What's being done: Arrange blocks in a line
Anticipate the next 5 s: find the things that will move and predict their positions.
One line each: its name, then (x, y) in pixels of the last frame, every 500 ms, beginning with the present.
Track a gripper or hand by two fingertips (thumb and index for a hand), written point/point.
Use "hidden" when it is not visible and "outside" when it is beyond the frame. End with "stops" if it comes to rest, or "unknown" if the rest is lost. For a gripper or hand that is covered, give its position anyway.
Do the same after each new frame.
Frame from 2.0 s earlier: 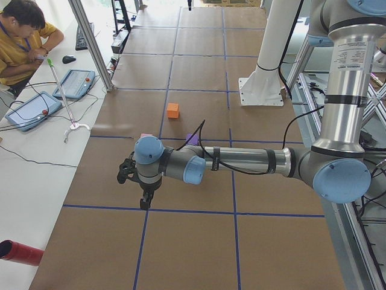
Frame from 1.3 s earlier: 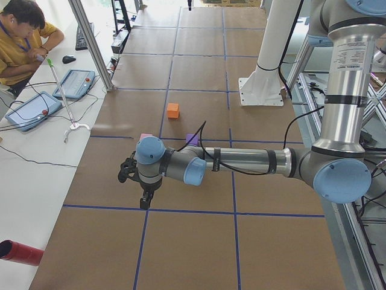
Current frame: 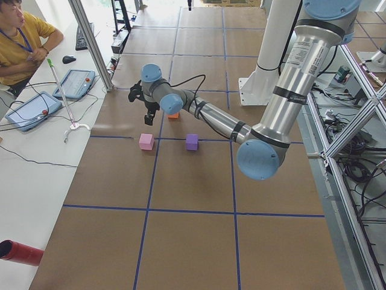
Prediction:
orange block: (173, 111) (173, 111) (173, 111) (173, 111) (173, 111) (173, 111) (173, 111) (170, 110) (164, 108) (159, 119) (154, 136)
human hand on the left: (34, 59)/(39, 60) (36, 47)/(41, 49) (37, 36)/(43, 39) (33, 28)/(37, 30) (23, 24)/(26, 21) (14, 20)/(15, 13) (12, 18)/(12, 10) (10, 16)/(11, 8) stops
human hand on the right: (32, 53)/(28, 59) (33, 53)/(30, 59) (34, 53)/(32, 59) (35, 53)/(34, 59) (36, 55)/(35, 61) stops
robot's left gripper: (151, 124)/(158, 110) (166, 102)/(170, 90) (170, 107)/(174, 96) (169, 111)/(172, 100) (169, 112)/(173, 102) (171, 114)/(174, 103) (172, 116)/(175, 106) (172, 114)/(175, 107) (165, 107)/(167, 101) (154, 126)/(156, 119) (150, 150)/(152, 141)

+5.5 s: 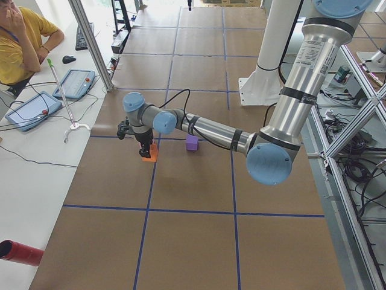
orange block: (150, 153) (160, 143) (167, 138) (169, 140) stops
human hand on the left: (8, 14)/(10, 7) (10, 15)/(11, 8) (14, 22)/(16, 17) (22, 40)/(25, 40) outside outside outside outside outside outside outside
robot's left gripper: (149, 156)/(151, 148) (160, 145)/(161, 137) (167, 143)/(169, 135) (170, 143)/(171, 136) (169, 146)/(170, 138) (169, 147)/(170, 139) (169, 148)/(170, 140) (168, 149)/(169, 136) (157, 139)/(160, 125) (149, 141)/(152, 127) (132, 164)/(140, 149)

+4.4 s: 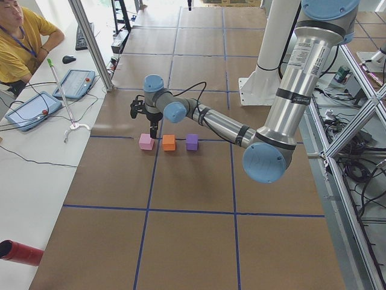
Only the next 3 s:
robot's left gripper: (151, 139)/(154, 125) (134, 160)/(142, 145) (127, 188)/(137, 170) (138, 208)/(148, 188) (143, 211)/(151, 190) (147, 211)/(154, 190) (148, 211)/(155, 190)

